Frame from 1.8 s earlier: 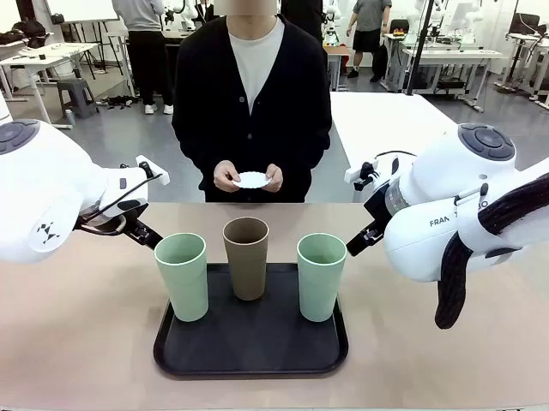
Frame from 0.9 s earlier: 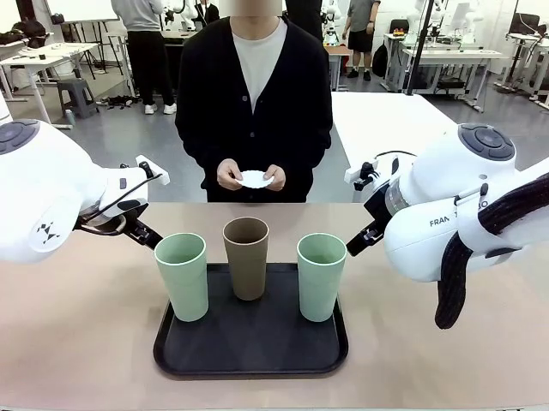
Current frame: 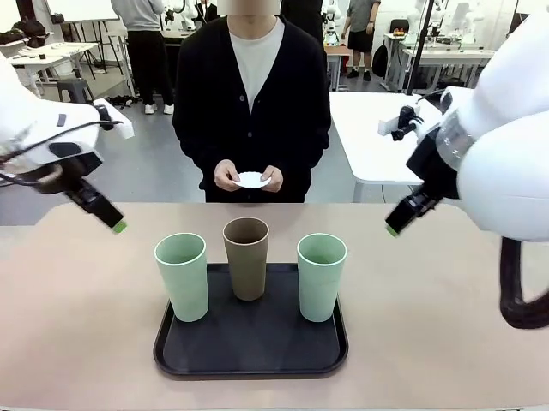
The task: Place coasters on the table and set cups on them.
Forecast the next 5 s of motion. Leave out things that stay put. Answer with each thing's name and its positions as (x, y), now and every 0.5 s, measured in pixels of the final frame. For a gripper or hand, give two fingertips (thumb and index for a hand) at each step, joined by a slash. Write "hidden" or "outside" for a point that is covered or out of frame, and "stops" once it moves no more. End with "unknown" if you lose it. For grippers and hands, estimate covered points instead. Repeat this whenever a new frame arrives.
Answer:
white scalloped coaster: (251, 180) (249, 180) (248, 179) (249, 178) (250, 178) (251, 178) (252, 176) (257, 169) (257, 199) (255, 234) (255, 234)
white scalloped coaster: (251, 181) (249, 180) (248, 179) (249, 178) (250, 178) (251, 178) (253, 177) (261, 171) (267, 168) (267, 171) (255, 175)
white scalloped coaster: (251, 181) (249, 181) (248, 180) (249, 178) (250, 179) (251, 178) (253, 177) (261, 171) (268, 169) (267, 172) (255, 176)
hand on the left: (238, 180)/(240, 186) (237, 180)/(238, 185) (236, 179)/(238, 184) (237, 178)/(239, 184) (238, 179)/(240, 184) (239, 178)/(241, 184) (240, 177)/(243, 182) (245, 170)/(249, 175) (246, 194)/(245, 199) (247, 209)/(242, 215) (246, 185)/(243, 192)
hand on the right: (262, 178)/(260, 186) (257, 177)/(258, 185) (256, 177)/(257, 184) (258, 176)/(258, 183) (261, 176)/(260, 183) (263, 176)/(261, 183) (263, 174)/(258, 183) (270, 167)/(262, 176) (276, 166)/(268, 174) (274, 170)/(269, 177) (261, 174)/(260, 181)
robot's left gripper: (121, 228)/(91, 203) (74, 252)/(46, 226) (85, 236)/(62, 225) (28, 169)/(41, 200) outside/(1, 219) outside outside stops
robot's right gripper: (426, 205)/(391, 229) (462, 226)/(424, 257) (452, 221)/(418, 235) (483, 226)/(486, 202) (512, 267)/(521, 232) (528, 269)/(534, 233) stops

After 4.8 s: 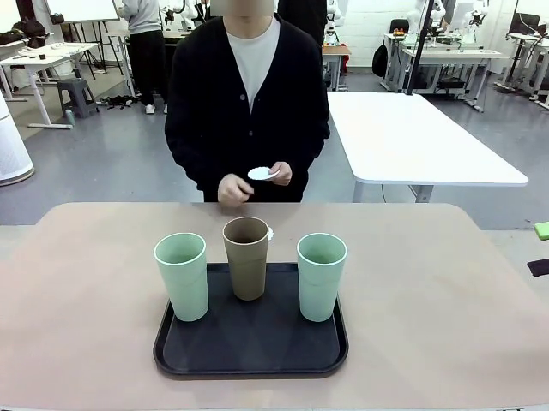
white scalloped coaster: (263, 173) (243, 177) (246, 177) (249, 177) (253, 177) (260, 175) (263, 174) stops
white scalloped coaster: (263, 174) (243, 178) (246, 178) (249, 178) (253, 177) (260, 175) (263, 175) stops
hand on the left: (253, 191)/(248, 198) (235, 177)/(237, 182) (238, 177)/(240, 182) (242, 177)/(243, 182) (246, 177)/(246, 182) (252, 175)/(251, 180) (255, 174)/(254, 180) (258, 174)/(257, 180) (261, 172)/(261, 178) (260, 171)/(260, 177) (257, 173)/(256, 178)
hand on the right: (269, 172)/(267, 179) (250, 177)/(249, 183) (253, 177)/(251, 183) (256, 177)/(254, 183) (260, 176)/(258, 183) (266, 173)/(264, 181) (269, 173)/(267, 180) stops
robot's left gripper: outside outside (49, 214)/(43, 206) (81, 242)/(76, 224) (77, 239)/(72, 221) (73, 246)/(92, 219) (87, 256)/(116, 229) (79, 255)/(110, 230) (80, 256)/(110, 230) (97, 264)/(122, 235) (112, 278)/(137, 248)

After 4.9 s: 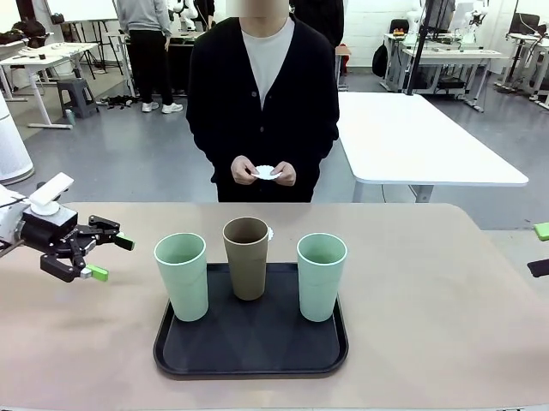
light green cup: (183, 276) (183, 276) (183, 276) (183, 276) (183, 276) (183, 277) (184, 279) (182, 278) (179, 258) (174, 214) (178, 182)
robot's left gripper: (109, 277)/(134, 248) (133, 270)/(154, 240) (151, 281)/(172, 252) (157, 284)/(179, 257) (165, 290)/(188, 263) (170, 299)/(195, 271) (181, 304)/(201, 282) (180, 304)/(200, 284) (174, 279)/(199, 255) (168, 216)/(192, 190) (168, 216)/(191, 191)

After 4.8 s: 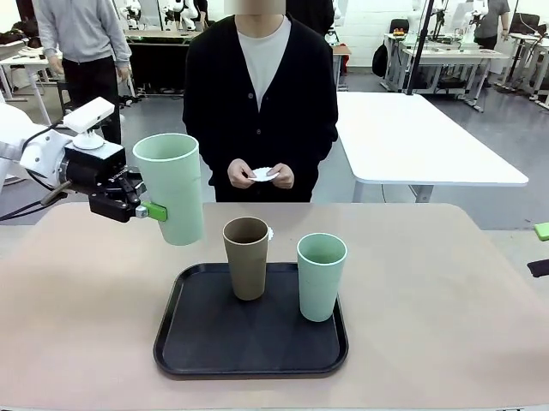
light green cup: (172, 187) (187, 174) (202, 162) (217, 149) (224, 162) (226, 165) (231, 173) (240, 186) (250, 197) (251, 201) (256, 204)
robot's left gripper: (168, 216)/(191, 191) (169, 195)/(189, 171) (193, 149)/(201, 130) (218, 167)/(224, 151) (228, 183)/(233, 168) (228, 183)/(233, 168) (229, 189)/(235, 175) (243, 202)/(248, 188) (249, 213)/(256, 199) (250, 218)/(256, 204) (255, 221)/(262, 207)

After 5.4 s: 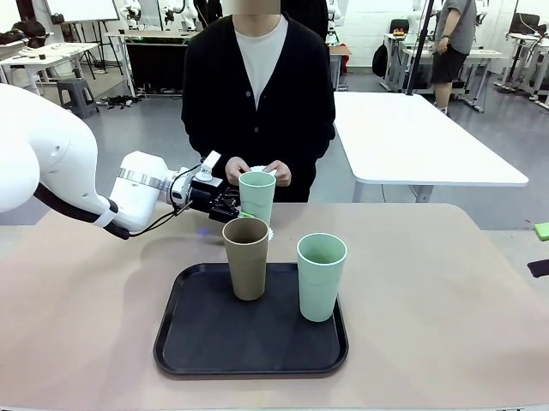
robot's left gripper: (255, 221)/(262, 207) (254, 221)/(261, 208) (251, 223)/(260, 208) (248, 228)/(258, 213) (247, 228)/(257, 213) (242, 228)/(253, 213) (237, 222)/(248, 207) (224, 214)/(235, 198) (206, 200)/(209, 185) (189, 203)/(182, 189) (186, 204)/(178, 191)

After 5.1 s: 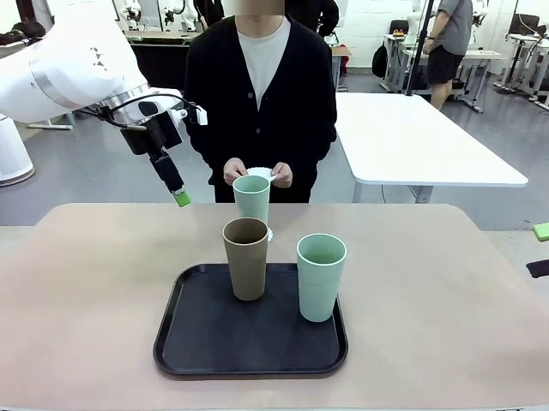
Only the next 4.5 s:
white scalloped coaster: (259, 175) (259, 175) (259, 175) (259, 175) (259, 175) (259, 175) (258, 176) (256, 175) (221, 190) (141, 230)
hand on the left: (247, 174)/(245, 180) (247, 174)/(245, 180) (247, 174)/(245, 180) (247, 174)/(245, 180) (247, 174)/(245, 180) (246, 174)/(244, 180) (245, 174)/(243, 179) (243, 173)/(242, 179) (211, 187)/(209, 191) (132, 223)/(126, 223)
robot's left gripper: (186, 204)/(178, 192) (172, 187)/(148, 175) (115, 212)/(79, 208) (92, 235)/(56, 233) (92, 200)/(72, 212) outside/(5, 194) outside outside outside outside

